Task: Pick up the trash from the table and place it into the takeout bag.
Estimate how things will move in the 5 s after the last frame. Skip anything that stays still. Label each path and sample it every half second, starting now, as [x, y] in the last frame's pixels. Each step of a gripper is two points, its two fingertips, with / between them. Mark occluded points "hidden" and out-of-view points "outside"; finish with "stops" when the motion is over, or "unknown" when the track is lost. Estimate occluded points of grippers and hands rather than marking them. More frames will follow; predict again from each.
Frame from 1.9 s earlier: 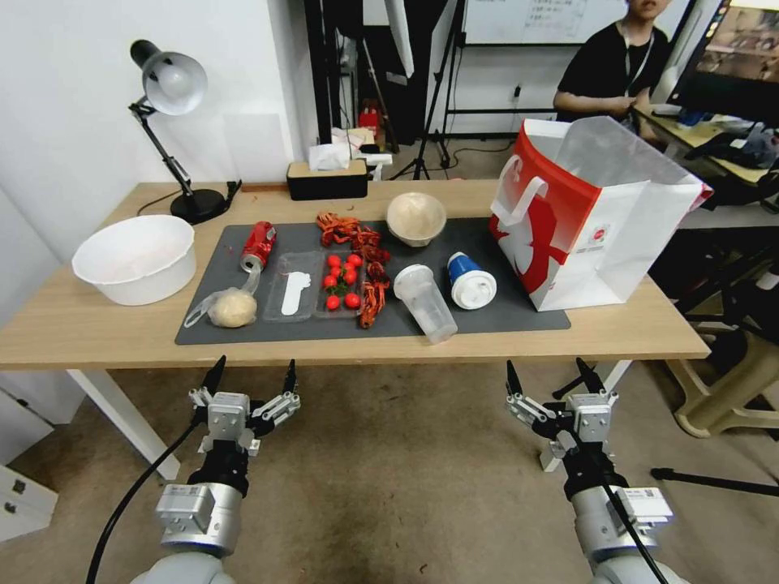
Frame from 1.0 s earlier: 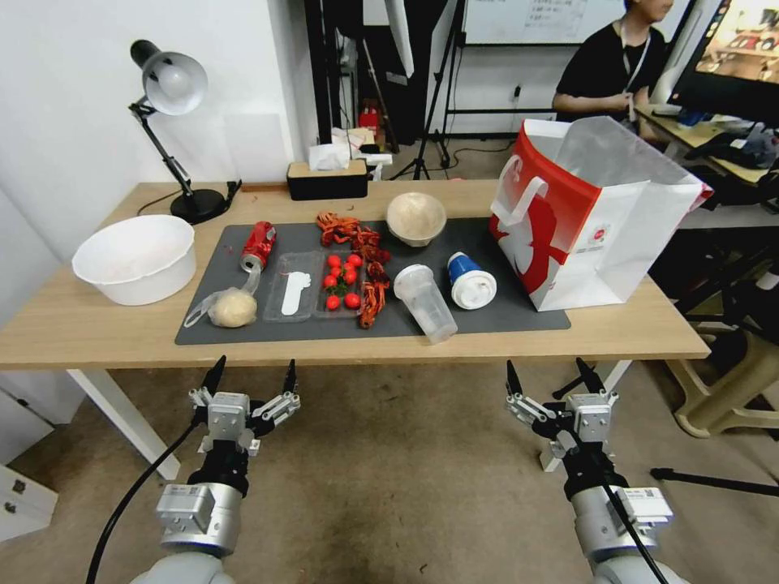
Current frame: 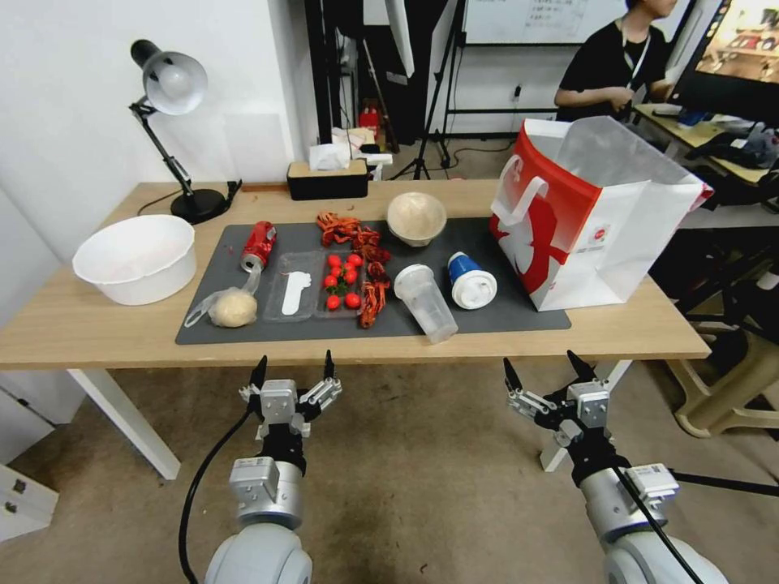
clear plastic cup: [425, 302] [425, 302] [425, 302] [425, 302] [425, 302] [425, 302] [425, 302] [424, 302] [432, 287] hidden hidden
robot's left gripper: [268, 357]/[329, 352] [264, 357]/[325, 352] [257, 350]/[320, 347] [263, 345]/[325, 344] [260, 346]/[323, 345] [252, 349]/[315, 347] [251, 352]/[314, 348] [249, 352]/[312, 349] stops
robot's right gripper: [569, 350]/[507, 358] [568, 349]/[506, 356] [543, 325]/[487, 333] [536, 302]/[483, 308] [510, 299]/[462, 307] [464, 289]/[419, 301] [451, 296]/[406, 310] [444, 305]/[409, 315] [444, 302]/[423, 308] [526, 180]/[498, 186] [624, 117]/[592, 120]

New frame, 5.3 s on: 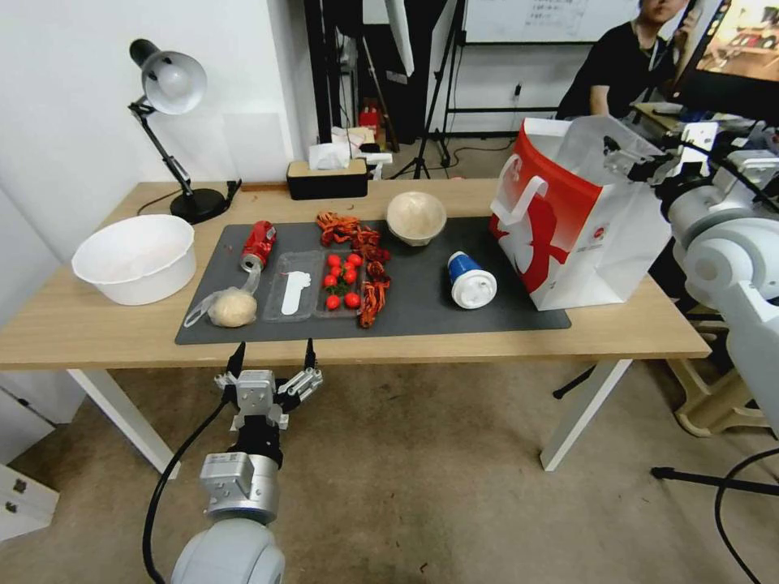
blue paper cup with white lid: [470, 281] [470, 281] [470, 281] [470, 281] [470, 281] [470, 281] [470, 281] [470, 281] [469, 281] [482, 238] [541, 156]
robot's right gripper: [676, 119]/[618, 120] [653, 136]/[589, 137] [600, 187]/[536, 197] [602, 288]/[536, 295] [576, 344]/[517, 347] [542, 276]/[487, 281] [507, 249]/[457, 255] [497, 265]/[449, 268] [490, 277]/[444, 278] [484, 273]/[451, 274] [572, 127]/[526, 135]

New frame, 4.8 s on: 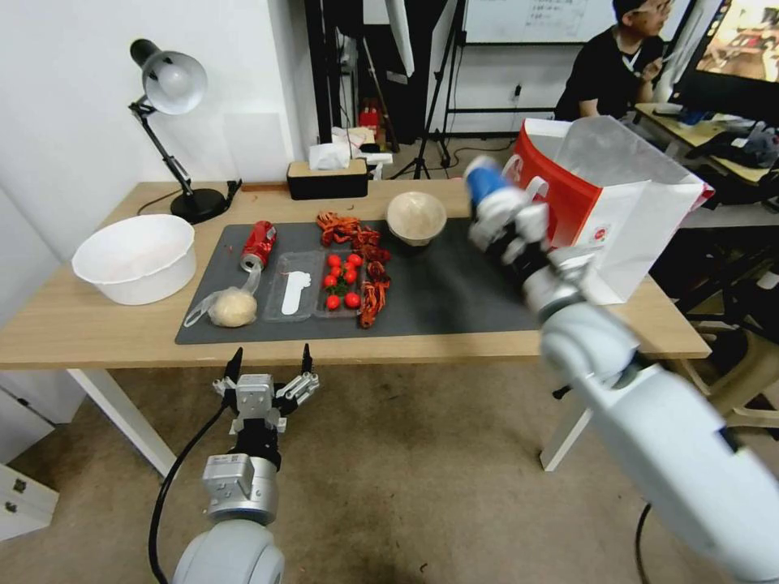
blue paper cup with white lid: [495, 195] [610, 97] hidden hidden hidden hidden hidden hidden hidden hidden hidden
robot's right gripper: [509, 197]/[471, 205] [635, 100]/[585, 104] [658, 117]/[589, 120] [654, 121]/[585, 124] [622, 125]/[555, 128] [579, 258]/[520, 266] [570, 347]/[512, 349] [563, 351]/[506, 353] [559, 349]/[502, 351] [538, 326]/[482, 329] [500, 284]/[459, 269]

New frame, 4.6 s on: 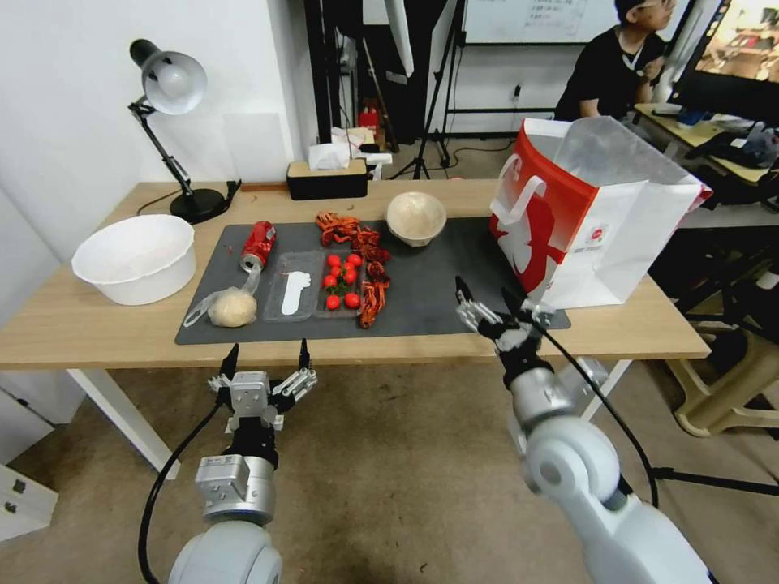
beige paper bowl: [416, 219] [416, 219] [416, 219] [416, 219] [416, 219] [416, 219] [416, 219] [416, 218] [420, 184] [423, 151] hidden
robot's left gripper: [241, 348]/[306, 343] [238, 345]/[303, 340] [234, 345]/[299, 339] [226, 345]/[292, 339] [226, 346]/[293, 340] [225, 346]/[292, 339] [226, 347]/[292, 340] [224, 345]/[291, 338] [223, 345]/[291, 338] [223, 342]/[291, 335] [218, 341]/[286, 334]
robot's right gripper: [531, 314]/[476, 315] [496, 275]/[458, 255] [472, 256]/[437, 231] [458, 250]/[423, 225] [455, 250]/[420, 224] [451, 248]/[419, 219] [434, 243]/[407, 210] [433, 244]/[416, 222] [428, 239]/[426, 235] [441, 202]/[440, 202] [519, 100]/[519, 100]

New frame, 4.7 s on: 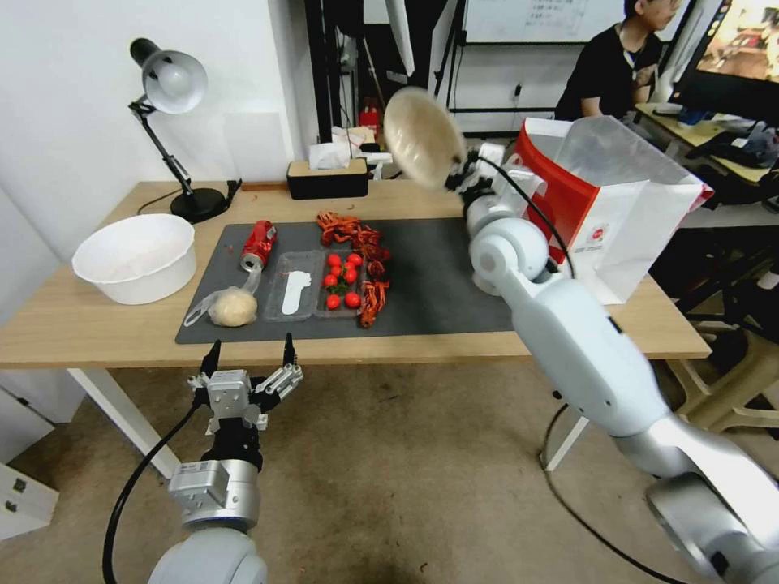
robot's left gripper: [222, 342]/[290, 335] [218, 343]/[285, 335] [225, 344]/[292, 337] [229, 341]/[294, 334] [225, 340]/[291, 333] [223, 339]/[288, 331] [220, 332]/[286, 324] [221, 336]/[286, 327] [221, 341]/[286, 332] [220, 314]/[283, 307] [196, 286]/[252, 283]
robot's right gripper: [457, 156]/[457, 155] [615, 77]/[615, 77] [674, 134]/[673, 134] [683, 150]/[639, 149] [681, 138]/[605, 133] [589, 171]/[528, 172] [544, 269]/[488, 276] [543, 350]/[487, 356] [560, 359]/[503, 363] [560, 361]/[503, 365] [553, 362]/[497, 366]

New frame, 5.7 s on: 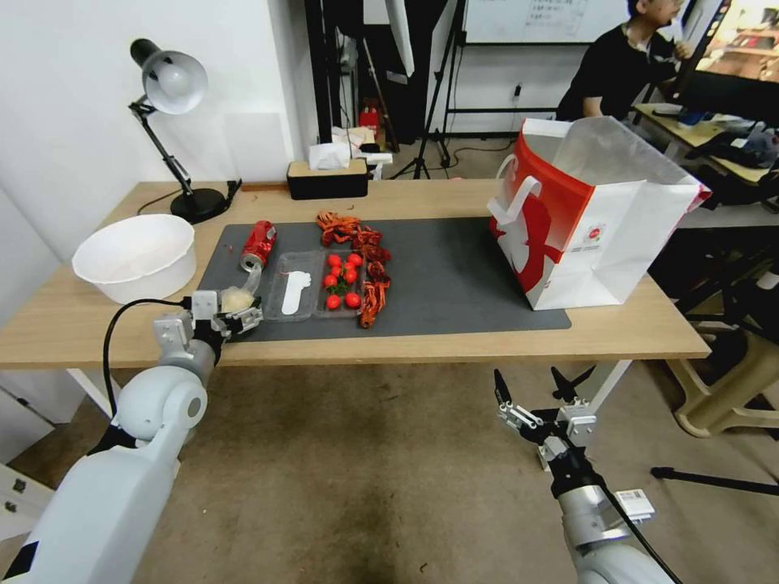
bun in clear plastic bag: [230, 307] [230, 307] [225, 296] [256, 239] [306, 168] [424, 130] [534, 127] [586, 127] [589, 142] hidden hidden
robot's left gripper: [208, 299]/[259, 296] [212, 309]/[260, 304] [222, 302]/[246, 299] [263, 243]/[267, 244] [310, 178]/[313, 179] [420, 141]/[424, 142] [552, 138]/[556, 137] [593, 136]/[597, 134] [588, 154]/[608, 152] [575, 160]/[629, 156] [566, 139]/[633, 129]
robot's right gripper: [554, 367]/[499, 369] [555, 371]/[500, 373] [554, 370]/[499, 372] [551, 364]/[494, 367] [550, 365]/[492, 369] [553, 367]/[491, 372] [562, 373]/[499, 375] stops

